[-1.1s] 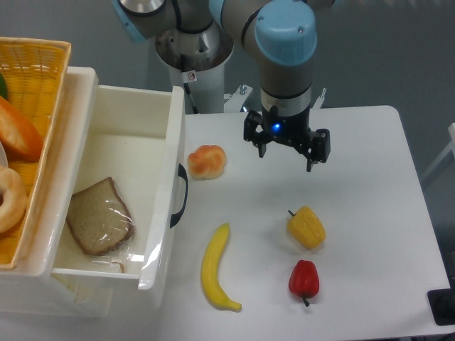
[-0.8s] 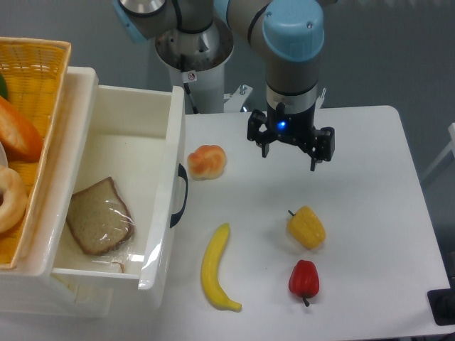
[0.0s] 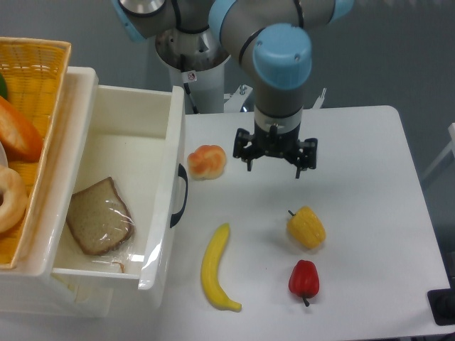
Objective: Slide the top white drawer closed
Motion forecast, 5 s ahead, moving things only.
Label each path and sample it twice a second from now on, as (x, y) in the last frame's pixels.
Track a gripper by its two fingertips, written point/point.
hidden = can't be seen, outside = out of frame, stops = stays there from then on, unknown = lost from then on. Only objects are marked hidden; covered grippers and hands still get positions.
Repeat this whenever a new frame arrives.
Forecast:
white drawer with black handle: (122, 186) (122, 186) (122, 186) (122, 186) (122, 186) (122, 186) (121, 186) (119, 186) (111, 185) (96, 184) (78, 184)
wrapped bread slice: (100, 217) (100, 217) (100, 217) (100, 217) (100, 217) (99, 217) (99, 217) (97, 217) (90, 217) (74, 216) (54, 215)
gripper: (296, 173)/(252, 167) (278, 189)/(236, 183) (272, 204)/(231, 198) (254, 217)/(215, 210) (247, 217)/(208, 210) (242, 218)/(202, 211) (236, 219)/(197, 211) (233, 220)/(193, 211) (225, 221)/(186, 211) (207, 221)/(167, 209) (188, 221)/(148, 207)

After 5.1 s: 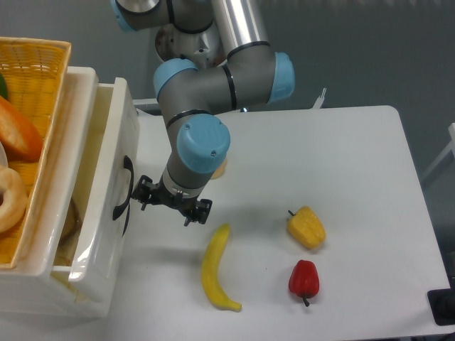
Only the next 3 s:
white drawer with black handle: (74, 183) (65, 183) (62, 183) stops
gripper: (184, 221)/(144, 207) (176, 221)/(137, 206) (171, 219)/(132, 203) (173, 219)/(133, 204) (170, 219)/(130, 204) (170, 218)/(131, 203) (214, 216)/(172, 204)

